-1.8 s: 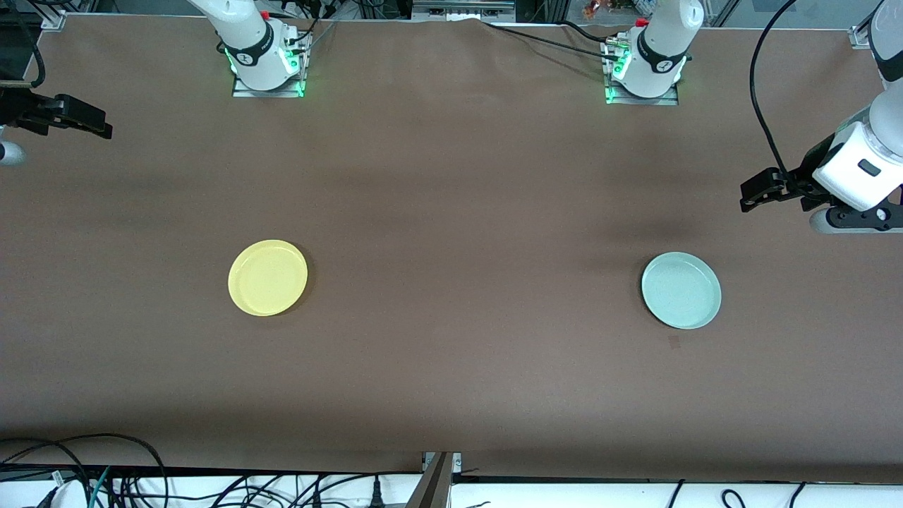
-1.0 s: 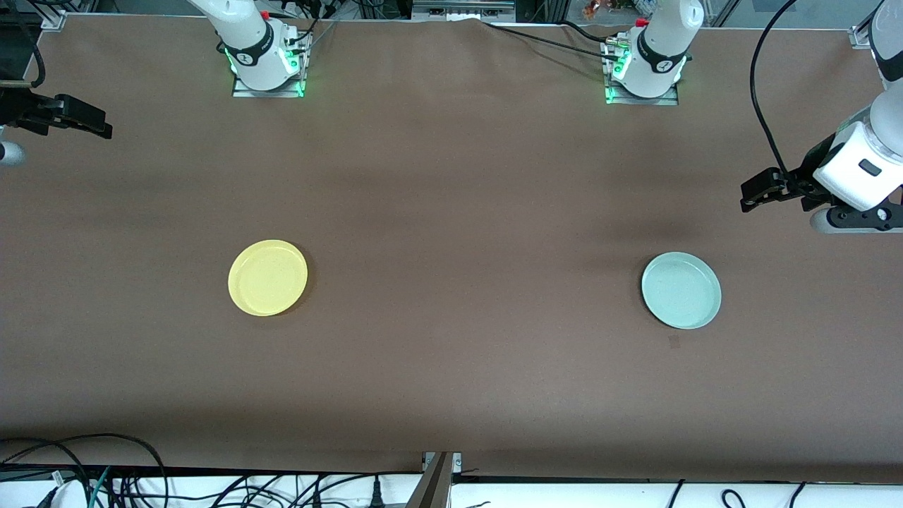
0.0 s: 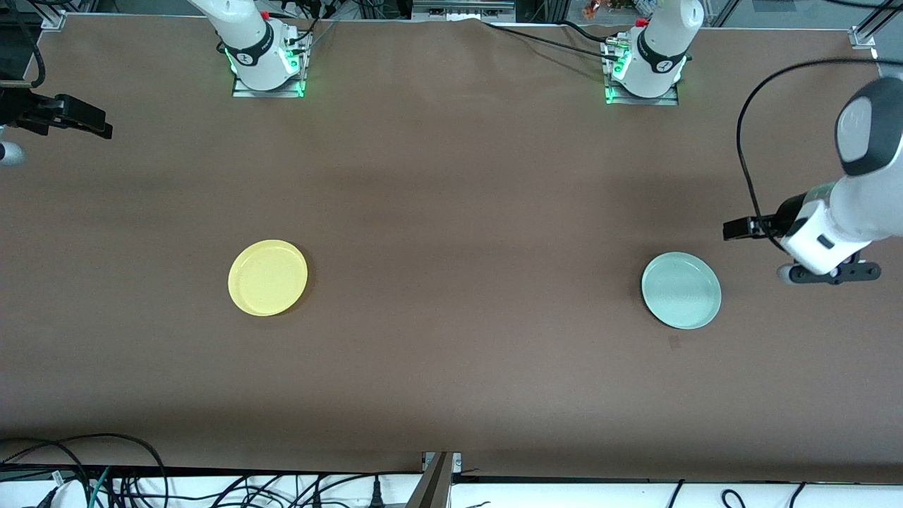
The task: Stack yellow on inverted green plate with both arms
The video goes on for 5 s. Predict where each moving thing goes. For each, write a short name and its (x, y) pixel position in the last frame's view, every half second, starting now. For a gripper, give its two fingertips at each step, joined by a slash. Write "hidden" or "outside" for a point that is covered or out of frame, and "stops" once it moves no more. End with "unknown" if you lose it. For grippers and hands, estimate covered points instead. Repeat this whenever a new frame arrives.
pale green plate: (681, 291) (681, 291) (681, 291) (681, 291) (681, 291) (677, 290) (639, 279) (583, 258) (551, 237) (528, 224) (503, 213)
robot's left gripper: (726, 235)/(774, 232) (709, 265)/(750, 270) (698, 283)/(734, 297) (704, 297)/(737, 321) (699, 301)/(725, 326) (704, 313)/(710, 318) (675, 309)/(676, 309) (616, 278)/(617, 279) (574, 255)/(575, 256) (525, 229)/(525, 229) (499, 209)/(499, 209)
robot's right gripper: (49, 129)/(107, 133) (49, 129)/(108, 133) (49, 129)/(108, 133) (49, 129)/(108, 133) (49, 129)/(107, 133) (49, 129)/(107, 133) (48, 129)/(107, 133) (48, 129)/(107, 133) (44, 135)/(100, 140) (56, 165)/(105, 172) (117, 219)/(159, 225)

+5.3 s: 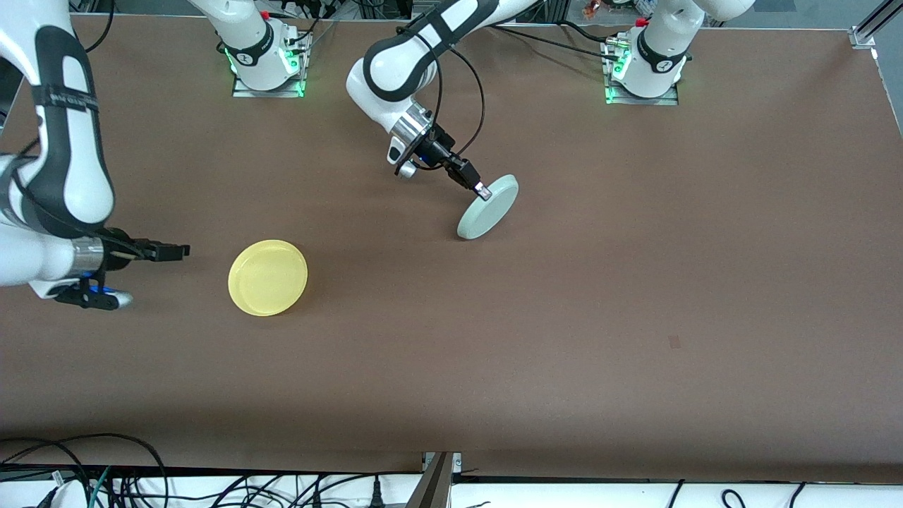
yellow plate: (268, 278) (268, 278) (268, 278) (268, 278) (268, 278) (271, 281) (292, 280) (380, 263) (445, 234) (464, 219) (459, 212)
pale green plate: (488, 207) (480, 203) (464, 200) (456, 205) (457, 216) (457, 220) (457, 220) (457, 220) hidden (457, 220) (457, 220)
robot's left gripper: (490, 198)/(490, 198) (484, 192)/(484, 192) (455, 194)/(463, 196) (425, 197)/(453, 203) (409, 218)/(446, 226) (449, 255)/(494, 258) (581, 280)/(633, 282) (715, 233)/(775, 237) (723, 225)/(782, 231) (731, 214)/(789, 217) (733, 199)/(790, 201)
robot's right gripper: (146, 243)/(185, 249) (185, 264)/(217, 272) (204, 269)/(233, 277) (209, 266)/(238, 274) (221, 267)/(248, 274) (234, 270)/(242, 272) (243, 277)/(244, 277) (333, 263)/(334, 263) (412, 227)/(413, 227) (431, 211)/(432, 211) (422, 198)/(423, 199)

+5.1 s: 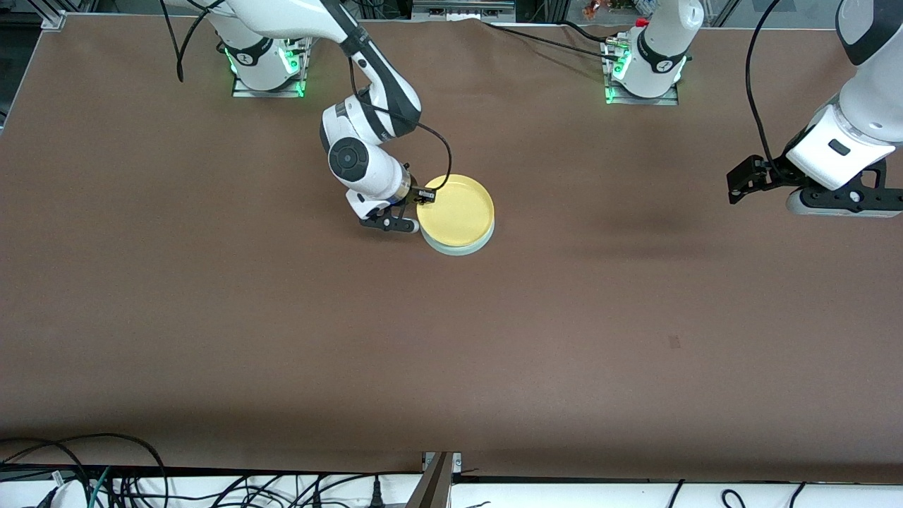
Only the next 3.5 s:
robot's right gripper: (420, 201)/(421, 201) (418, 207)/(422, 207) (401, 211)/(431, 216) (260, 241)/(302, 242) (161, 228)/(208, 227) (71, 180)/(125, 177) (53, 141)/(112, 141) (61, 142)/(119, 144)

